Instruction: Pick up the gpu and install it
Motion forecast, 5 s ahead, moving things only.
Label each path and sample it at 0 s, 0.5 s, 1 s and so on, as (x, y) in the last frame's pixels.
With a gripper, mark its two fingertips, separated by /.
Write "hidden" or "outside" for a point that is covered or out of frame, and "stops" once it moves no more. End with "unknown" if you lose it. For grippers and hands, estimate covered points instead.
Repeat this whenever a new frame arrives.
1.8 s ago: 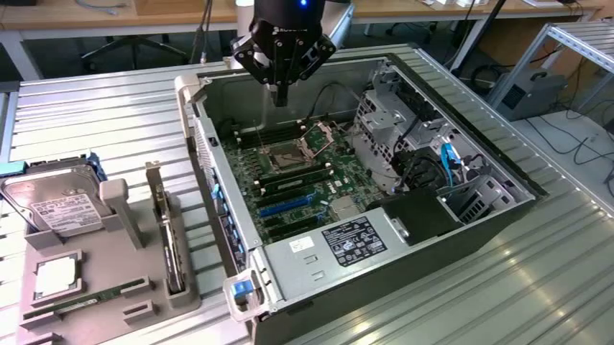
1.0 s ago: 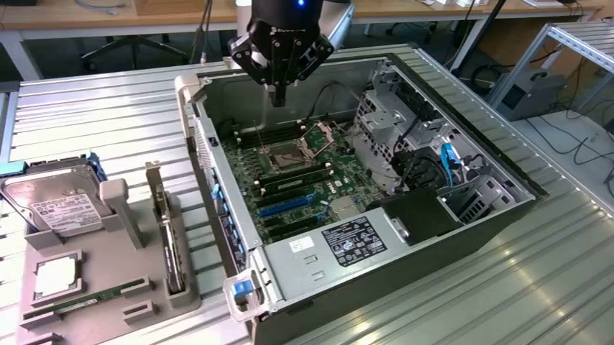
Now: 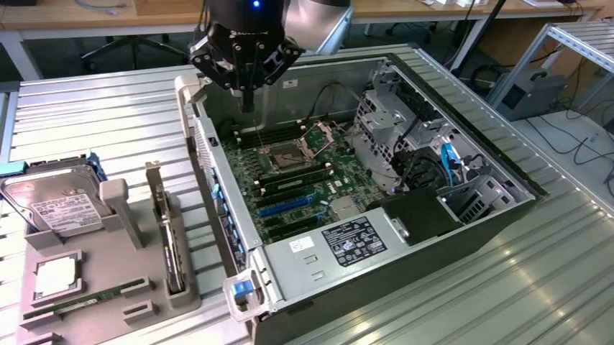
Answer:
black two-finger gripper: (245, 110)/(251, 110) (219, 114)/(226, 114) (194, 119)/(201, 119) (170, 124)/(178, 123) (150, 128)/(158, 127) (145, 130)/(154, 129) (145, 132)/(153, 131) (144, 134)/(153, 133) (143, 136)/(152, 135) (143, 139)/(152, 138) (144, 145)/(153, 144)

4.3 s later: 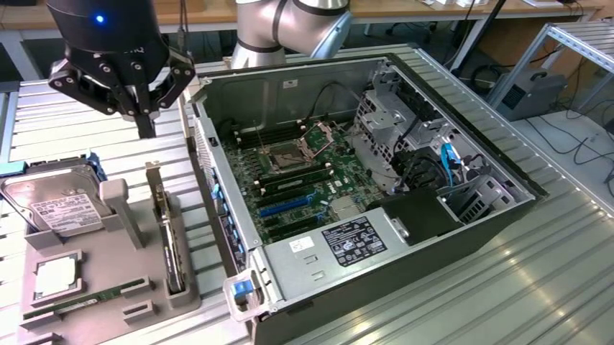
black two-finger gripper: (143, 137)/(152, 136) (144, 142)/(153, 142) (144, 148)/(154, 147) (145, 153)/(154, 152) (145, 159)/(155, 158) (146, 165)/(155, 164) (145, 173)/(155, 171) (144, 182)/(153, 180) (140, 189)/(149, 187) (137, 194)/(147, 192) (137, 194)/(146, 192)

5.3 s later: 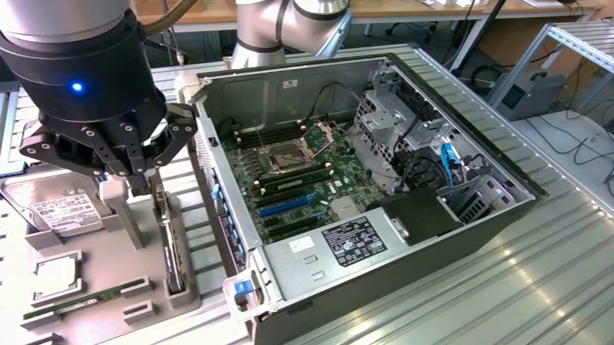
black two-finger gripper: (136, 195)/(146, 193) (136, 195)/(146, 193) (136, 196)/(146, 194) (136, 197)/(146, 195) (134, 198)/(149, 196) (130, 200)/(154, 196) (126, 202)/(158, 196) (123, 204)/(162, 197) (125, 207)/(164, 201) (126, 209)/(164, 202) (128, 214)/(165, 207)

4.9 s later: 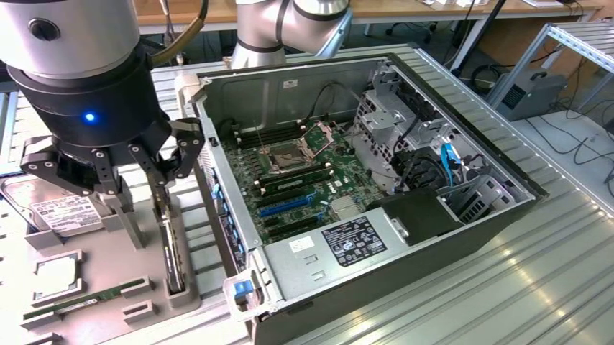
black two-finger gripper: (128, 212)/(165, 205) (131, 221)/(167, 214) (135, 227)/(169, 220) (137, 232)/(171, 225) (139, 237)/(173, 229) (141, 241)/(174, 233) (143, 245)/(176, 238) (145, 248)/(177, 241) (146, 250)/(178, 242) stops

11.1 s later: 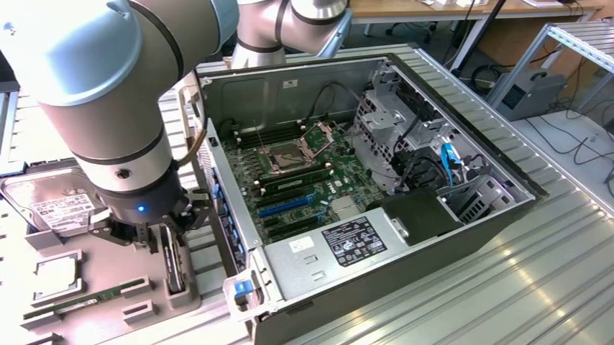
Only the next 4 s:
graphics card: (168, 234) (168, 234) (167, 235) (165, 231) (162, 222) (158, 214) (154, 205) (149, 192) (144, 175)
black two-finger gripper: (153, 252)/(182, 245) (155, 252)/(180, 246) (157, 253)/(179, 248) (156, 248)/(176, 244) (152, 237)/(172, 232) (147, 226)/(169, 221) (142, 215)/(165, 210) (136, 200)/(161, 195) (127, 180)/(155, 175)

